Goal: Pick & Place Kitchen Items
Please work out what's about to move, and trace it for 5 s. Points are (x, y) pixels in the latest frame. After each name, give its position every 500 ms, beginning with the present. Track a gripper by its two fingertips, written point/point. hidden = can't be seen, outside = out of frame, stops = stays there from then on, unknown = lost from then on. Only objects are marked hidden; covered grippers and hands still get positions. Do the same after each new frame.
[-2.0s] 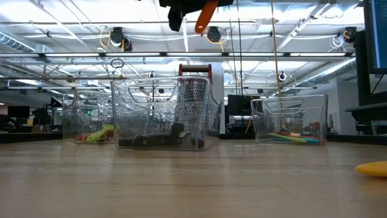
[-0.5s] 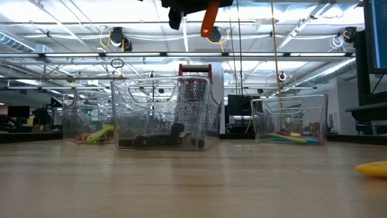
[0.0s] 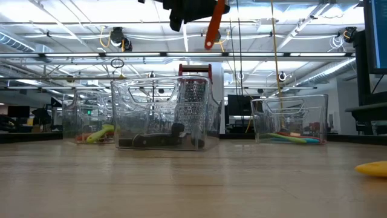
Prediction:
orange silicone utensil: (218, 12) (239, 23) (267, 17) (276, 46) (284, 75) (289, 94) (294, 113) (296, 120) (288, 131) stops
robot's left gripper: (229, 5)/outside (202, 18)/(209, 6) (184, 43)/(190, 36) (181, 50)/(186, 44) (180, 47)/(182, 42) (175, 44)/(172, 40) (172, 46)/(166, 43) (171, 46)/(166, 42) (171, 45)/(165, 41) (166, 61)/(150, 60) (128, 49)/(103, 35)
robot's right gripper: outside (237, 15)/(237, 15) (269, 10)/(269, 10) (276, 49)/(276, 50) (278, 81)/(278, 81) (288, 96)/(288, 97) (293, 116)/(293, 116) (293, 124)/(295, 124) (290, 123)/(296, 123) (293, 93)/(293, 93) (301, 65)/(301, 66)

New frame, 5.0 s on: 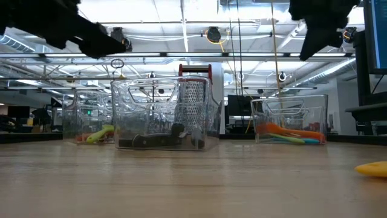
robot's left gripper: (128, 49)/(103, 35) (102, 34)/(78, 16) (100, 28)/(76, 8) (101, 28)/(80, 7) (101, 29)/(79, 8) (100, 32)/(78, 11) stops
robot's right gripper: (301, 65)/(301, 66) (364, 72)/(364, 72) outside outside outside outside outside outside outside outside outside

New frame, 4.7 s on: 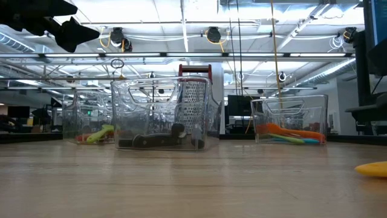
yellow silicone spatula: (377, 169) (377, 169) (377, 169) (377, 169) (377, 169) (377, 169) (377, 169) (377, 169) (374, 168) (367, 157) (360, 145)
robot's left gripper: (100, 33)/(78, 11) (100, 34)/(78, 11) (99, 37)/(77, 16) (99, 37)/(77, 16) (99, 37)/(77, 16) (99, 38)/(77, 16) (98, 40)/(77, 17) (98, 40)/(76, 16) (96, 39)/(72, 15) (95, 42)/(71, 19) (95, 42)/(71, 19)

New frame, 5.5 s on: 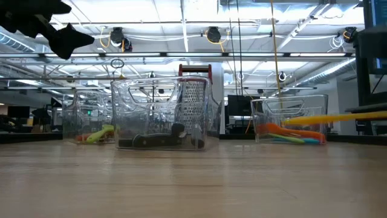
yellow silicone spatula: (345, 117) (316, 87) (291, 73) (271, 50) (250, 30) (226, 20) (201, 10) (193, 28) (198, 18) (193, 14) (187, 13)
robot's left gripper: (95, 40)/(71, 12) (116, 25)/outside (171, 16)/outside (209, 24)/outside (230, 47)/outside (229, 39)/outside (228, 21)/(229, 3) (222, 32)/(222, 32) (221, 22)/(221, 22) (217, 4)/(217, 3) (212, 6)/(212, 6)
robot's right gripper: outside (345, 94)/(338, 89) (306, 72)/(301, 66) (284, 47)/(281, 40) (263, 33)/(259, 25) (238, 12)/(234, 3) (224, 12)/(221, 4) (227, 15)/outside (243, 17)/(241, 3) (239, 21)/(242, 11) outside/(216, 1)

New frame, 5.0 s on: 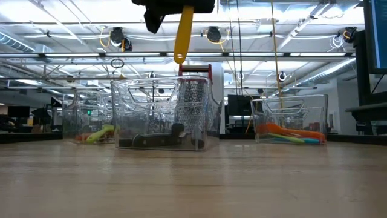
yellow silicone spatula: (187, 13) (188, 9) (191, 5) (193, 7) (206, 22) (240, 39) (265, 38) (280, 62) (288, 90) (294, 110) (292, 118)
robot's left gripper: (212, 7)/(212, 7) outside outside outside (211, 5)/outside (190, 25)/(191, 12) (186, 26)/(184, 16) (174, 33)/(166, 24) (151, 25)/(137, 11) (148, 19)/(133, 3) (148, 20)/(134, 3)
robot's right gripper: outside/(220, 2) outside outside outside outside (232, 27)/(232, 28) (261, 29)/(262, 29) (279, 58)/(279, 58) (287, 95)/(288, 95) (289, 109)/(289, 109) (289, 111)/(292, 111)

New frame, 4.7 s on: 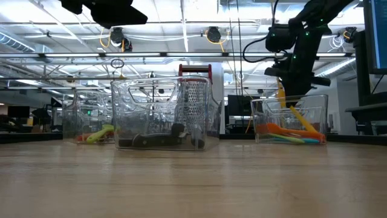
yellow silicone spatula: (294, 110) (290, 125) (289, 131) stops
robot's left gripper: (148, 20)/(134, 3) (148, 20)/(134, 3) (147, 22)/(134, 5) (147, 23)/(134, 6) (145, 22)/(131, 5) (139, 35)/(123, 20) (139, 36)/(123, 21) (138, 40)/(121, 28) (136, 46)/(118, 36) (128, 59)/(108, 54) (114, 70)/(87, 65)
robot's right gripper: (290, 110)/(291, 110) (288, 110)/(291, 111) (286, 100)/(287, 100) (341, 82)/(341, 82) outside outside outside outside outside outside outside

